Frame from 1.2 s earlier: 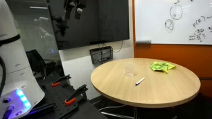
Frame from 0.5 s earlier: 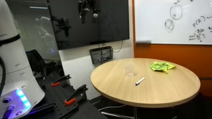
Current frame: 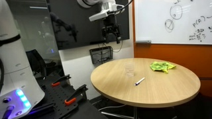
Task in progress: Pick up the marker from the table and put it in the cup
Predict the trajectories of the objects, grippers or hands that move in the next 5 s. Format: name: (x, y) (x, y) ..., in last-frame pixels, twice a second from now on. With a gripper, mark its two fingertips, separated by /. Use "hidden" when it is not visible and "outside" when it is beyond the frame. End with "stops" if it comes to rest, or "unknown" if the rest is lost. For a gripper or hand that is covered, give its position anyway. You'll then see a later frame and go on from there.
white marker with dark blue cap: (140, 82) (140, 82) (140, 82) (140, 82) (140, 82) (140, 82) (140, 82) (140, 80) (139, 75) (137, 63) (135, 58)
gripper: (118, 43)/(108, 43) (128, 57)/(118, 56) (129, 57)/(119, 56) (138, 67)/(127, 65) (144, 77)/(134, 74) (145, 82)/(138, 79) (142, 84)/(138, 82) (141, 83)/(140, 82) (140, 76)/(138, 76) (139, 66)/(137, 66) (138, 55)/(136, 56)

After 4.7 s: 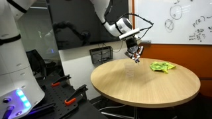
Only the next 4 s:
white marker with dark blue cap: (136, 60) (134, 57) (133, 54) (132, 58) (131, 62) (131, 66) (131, 68) stops
gripper: (138, 62)/(137, 63) (137, 53)/(135, 54) (133, 54)/(132, 54) (130, 57)/(129, 57) (131, 59)/(130, 60) (131, 59)/(129, 61) (130, 52)/(124, 56) (131, 47)/(121, 50) (128, 48)/(117, 49)

